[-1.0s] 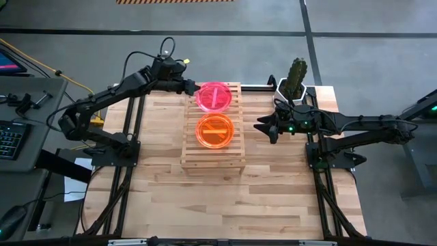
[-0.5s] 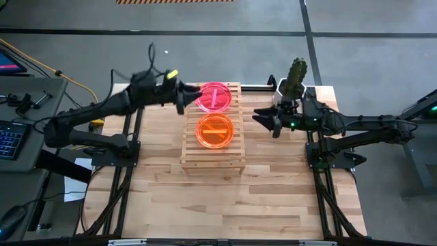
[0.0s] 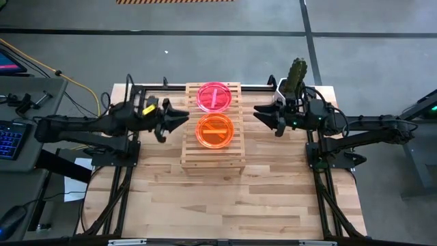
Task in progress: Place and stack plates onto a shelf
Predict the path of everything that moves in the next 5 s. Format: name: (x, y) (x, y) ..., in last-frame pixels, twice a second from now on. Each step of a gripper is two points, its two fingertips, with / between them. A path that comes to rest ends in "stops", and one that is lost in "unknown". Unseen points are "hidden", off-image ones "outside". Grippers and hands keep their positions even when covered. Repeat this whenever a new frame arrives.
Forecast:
robot's left gripper: (190, 113)/(189, 117) (173, 126)/(173, 126) (173, 132)/(173, 132) (174, 132)/(174, 132) (174, 132)/(174, 132) (173, 133)/(173, 133) (167, 135)/(167, 135) stops
robot's right gripper: (254, 113)/(254, 108) (254, 116)/(254, 111) (259, 119)/(259, 117) (271, 144)/(271, 144) (278, 145)/(278, 145) (275, 148)/(275, 148) stops

